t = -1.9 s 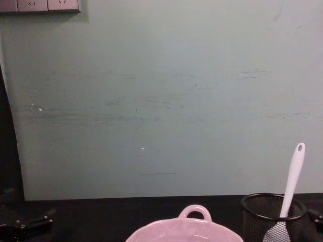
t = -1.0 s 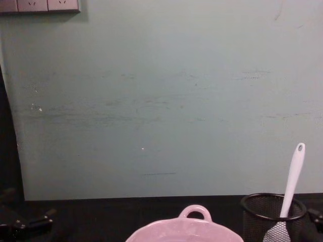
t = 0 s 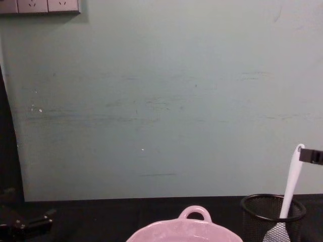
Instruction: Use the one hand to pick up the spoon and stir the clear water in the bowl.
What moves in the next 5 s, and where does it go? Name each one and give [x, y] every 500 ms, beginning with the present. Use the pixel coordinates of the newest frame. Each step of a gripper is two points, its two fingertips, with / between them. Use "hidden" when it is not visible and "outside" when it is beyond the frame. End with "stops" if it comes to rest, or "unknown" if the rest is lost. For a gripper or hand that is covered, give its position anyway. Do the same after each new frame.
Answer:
white silicone spatula: [287, 203] [287, 203] [287, 203] [287, 202] [286, 199] [286, 197] [283, 154] [256, 118] [209, 133] [175, 169] [171, 186]
robot's right gripper: [303, 155]/outside [287, 150]/[313, 163] [280, 151]/[306, 164] [282, 152]/[303, 162] [290, 156]/[298, 160] [292, 151]/[296, 153] [282, 103]/[285, 103] [261, 55]/[265, 55] [202, 78]/[206, 77] [167, 122]/[170, 120] [157, 141]/[161, 140]

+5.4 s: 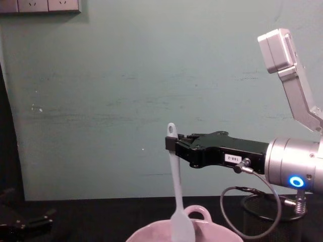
white silicone spatula: [178, 190] [197, 194] [172, 209] [183, 203] [195, 196] [197, 191] [184, 189] [172, 187] [168, 190] [166, 195] [165, 195]
robot's right gripper: [169, 142]/[173, 140] [188, 143]/[192, 141] [167, 156]/[171, 154] [153, 147]/[157, 145] [177, 140]/[181, 138] [198, 145]/[202, 143] [165, 152]/[169, 150] [160, 138]/[165, 136] [191, 132]/[195, 130] [192, 144]/[196, 142] [158, 144]/[163, 142]

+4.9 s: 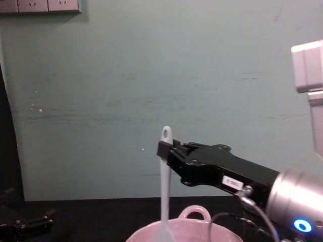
white silicone spatula: [165, 198] [177, 186] [197, 185] [195, 190] [182, 188] [186, 188] [197, 191] [184, 194] [172, 197] [181, 200] [195, 202]
robot's right gripper: [161, 147]/[166, 145] [171, 134]/[176, 132] [193, 133]/[198, 131] [183, 139]/[187, 137] [163, 137]/[168, 136] [180, 135]/[185, 133] [198, 143]/[203, 141] [166, 155]/[170, 153] [157, 149]/[162, 148] [183, 140]/[188, 138] [187, 151]/[191, 149]

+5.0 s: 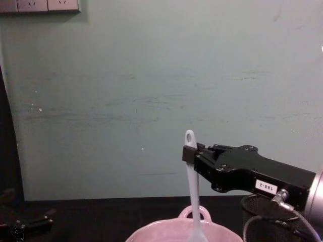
white silicone spatula: [195, 202] [173, 208] [161, 197] [177, 189] [191, 193] [170, 202] [168, 197] [188, 187] [211, 173] [234, 139] [253, 157]
robot's right gripper: [187, 151]/[191, 149] [164, 153]/[168, 150] [149, 143]/[154, 141] [171, 136]/[176, 134] [190, 142]/[194, 139] [162, 154]/[166, 152] [155, 148]/[160, 146] [186, 139]/[191, 137] [206, 123]/[211, 122] [242, 77]/[247, 78] [302, 66]/[306, 68]

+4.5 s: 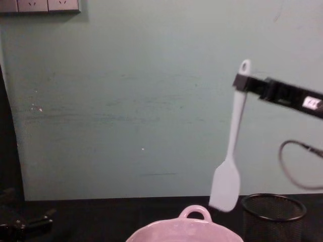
white silicone spatula: [234, 139] [253, 157] [272, 175] [280, 190] [280, 199] [280, 200] [283, 201] [285, 202] stops
robot's right gripper: [242, 77]/[247, 78] [302, 66]/[306, 68] [291, 110]/[295, 112] [287, 140]/[291, 141] [288, 147]/[291, 148] [283, 144]/[292, 148] [275, 142]/[298, 150] [274, 146]/[304, 153] [285, 169]/[319, 158] [309, 174]/outside outside

